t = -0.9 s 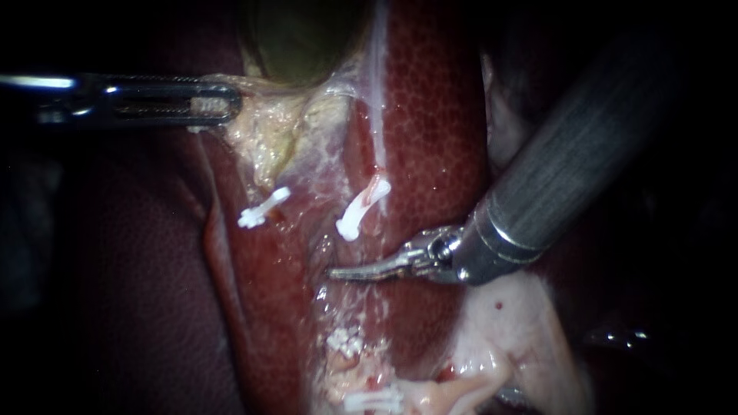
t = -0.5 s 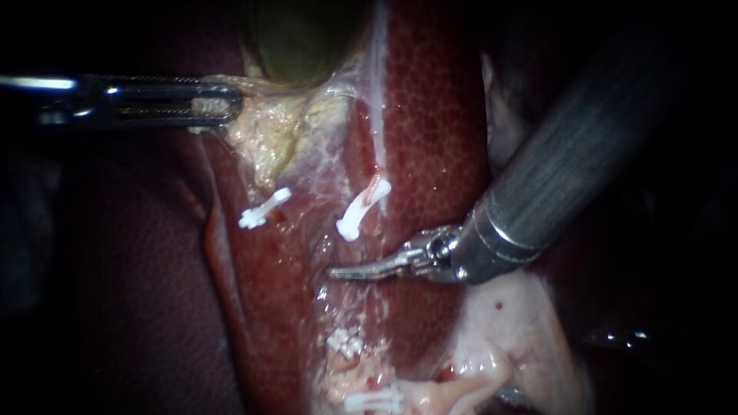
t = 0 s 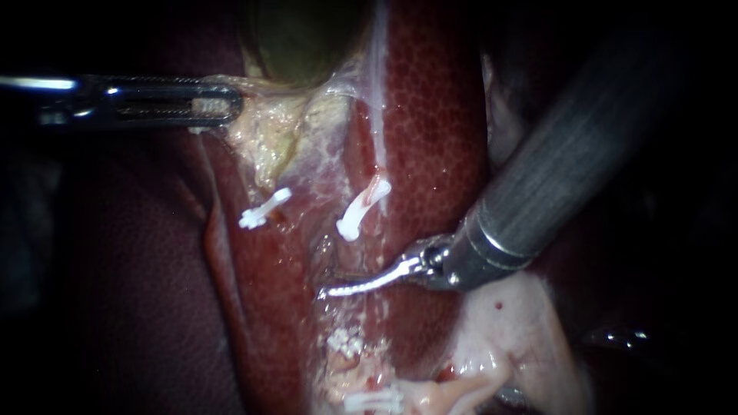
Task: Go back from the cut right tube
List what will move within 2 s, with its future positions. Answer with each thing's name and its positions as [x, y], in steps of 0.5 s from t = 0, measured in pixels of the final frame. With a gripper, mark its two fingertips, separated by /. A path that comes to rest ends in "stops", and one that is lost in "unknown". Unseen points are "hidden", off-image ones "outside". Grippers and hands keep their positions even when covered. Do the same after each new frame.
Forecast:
green gallbladder with pale neck: [293, 71] [293, 71] [298, 77] [304, 82] [307, 85]
white surgical clip: [263, 209] [263, 209] [283, 218] [304, 228] [316, 234]
left gripper: [241, 104]/[238, 96] [241, 105]/[238, 97] [260, 121]/[257, 111] [279, 137]/[276, 126] [291, 146]/[287, 135]
right gripper: [319, 294]/[322, 288] [367, 320]/[361, 288] [398, 297]/[392, 255] [430, 274]/[422, 223] [449, 261]/[441, 203]

